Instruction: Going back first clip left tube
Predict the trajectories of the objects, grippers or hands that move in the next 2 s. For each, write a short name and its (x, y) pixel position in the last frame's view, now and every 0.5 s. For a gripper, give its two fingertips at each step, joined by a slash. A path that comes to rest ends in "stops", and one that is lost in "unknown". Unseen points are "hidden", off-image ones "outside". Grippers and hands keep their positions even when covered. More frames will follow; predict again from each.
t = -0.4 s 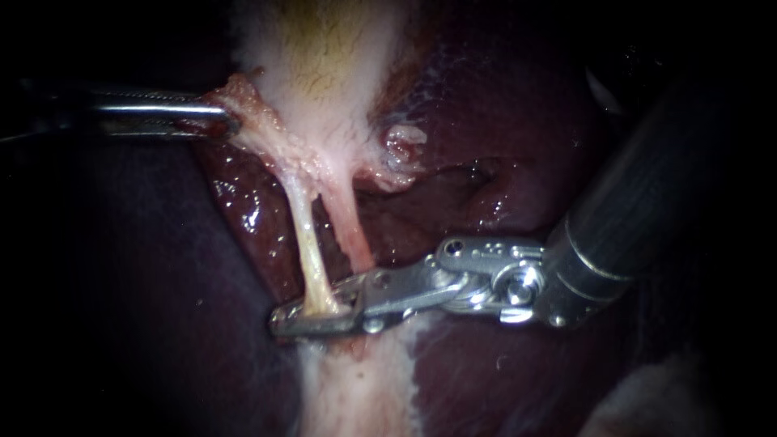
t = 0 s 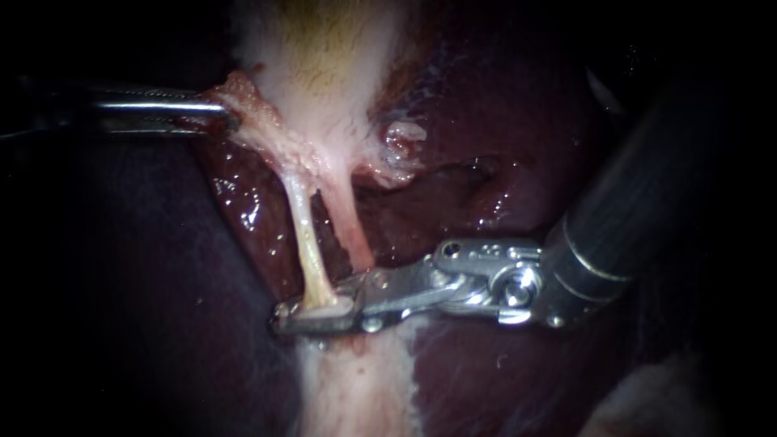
white surgical clip: (317, 311) (321, 271) (322, 276) (327, 280) (332, 284)
left gripper: (233, 112)/(233, 124) (233, 110)/(233, 123) (233, 110)/(233, 123) (244, 117)/(243, 129) (254, 123)/(253, 135)
right gripper: (278, 310)/(274, 328) (294, 245)/(284, 311) (336, 234)/(333, 306) (391, 222)/(391, 295) (447, 210)/(450, 284)

